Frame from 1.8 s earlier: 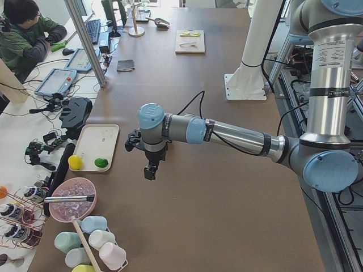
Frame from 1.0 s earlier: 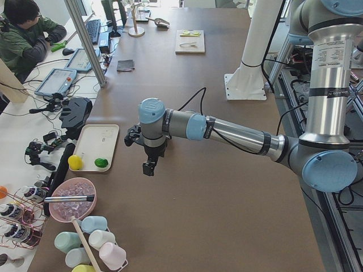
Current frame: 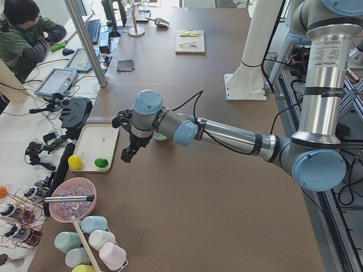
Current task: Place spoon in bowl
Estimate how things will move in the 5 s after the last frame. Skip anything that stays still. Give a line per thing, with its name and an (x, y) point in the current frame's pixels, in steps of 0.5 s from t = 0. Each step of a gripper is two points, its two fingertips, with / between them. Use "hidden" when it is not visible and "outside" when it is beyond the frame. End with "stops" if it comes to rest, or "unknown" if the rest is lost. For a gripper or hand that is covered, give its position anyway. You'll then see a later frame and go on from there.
light green bowl: (162, 131) (162, 131) (162, 131) (162, 131) (162, 131) hidden hidden (168, 89) (175, 84) (178, 81) hidden
robot's left gripper: (129, 161)/(143, 148) (130, 155)/(142, 142) (145, 146)/(153, 132) (150, 144)/(156, 132) (154, 141)/(157, 134) (155, 131)/(155, 131) (156, 111)/(156, 110) (169, 94)/(169, 94) (176, 88)/(176, 88) (175, 87)/(176, 85) (163, 93)/(167, 84)
robot's right gripper: (172, 0)/outside (169, 10)/(168, 4) (169, 22)/(169, 17) (169, 23)/(169, 18) (169, 23)/(169, 18) (169, 23)/(169, 18) (169, 23)/(170, 18) (169, 23)/(170, 18) (169, 24)/(170, 18) (170, 25)/(170, 20) (173, 29)/(174, 24)

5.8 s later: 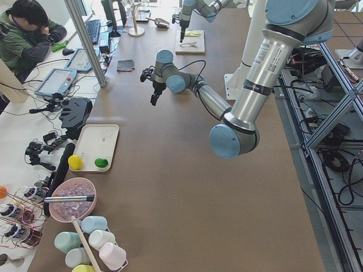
white spoon: (188, 44) (189, 44) (189, 44) (190, 43) (189, 45) (187, 47) (184, 55) (181, 63) (179, 70) (176, 77) (175, 79)
robot's left gripper: (154, 105)/(160, 95) (154, 105)/(159, 95) (154, 105)/(159, 95) (154, 106)/(159, 96) (154, 107)/(160, 97) (153, 109)/(159, 99) (141, 122)/(149, 112) (138, 129)/(147, 118) stops
robot's right gripper: (181, 43)/(181, 37) (181, 47)/(181, 42) (181, 46)/(181, 45) (181, 45)/(182, 44) (181, 44)/(181, 44) (178, 48)/(178, 47) (174, 53)/(174, 53) (170, 64)/(170, 64) (165, 65)/(166, 65) (164, 69)/(165, 69) (168, 65)/(173, 63)

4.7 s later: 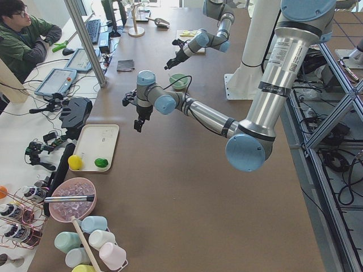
robot's left gripper: (139, 132)/(147, 121) (139, 131)/(147, 120) (127, 139)/(137, 127) (119, 162)/(130, 147) (130, 187)/(139, 168) (146, 190)/(152, 170) (157, 197)/(162, 177) stops
robot's right gripper: (165, 70)/(167, 69) (169, 60)/(175, 57) (168, 45)/(171, 39) (168, 26)/(168, 19) (176, 12)/(175, 6) (183, 6)/(182, 1) (187, 4)/outside stops

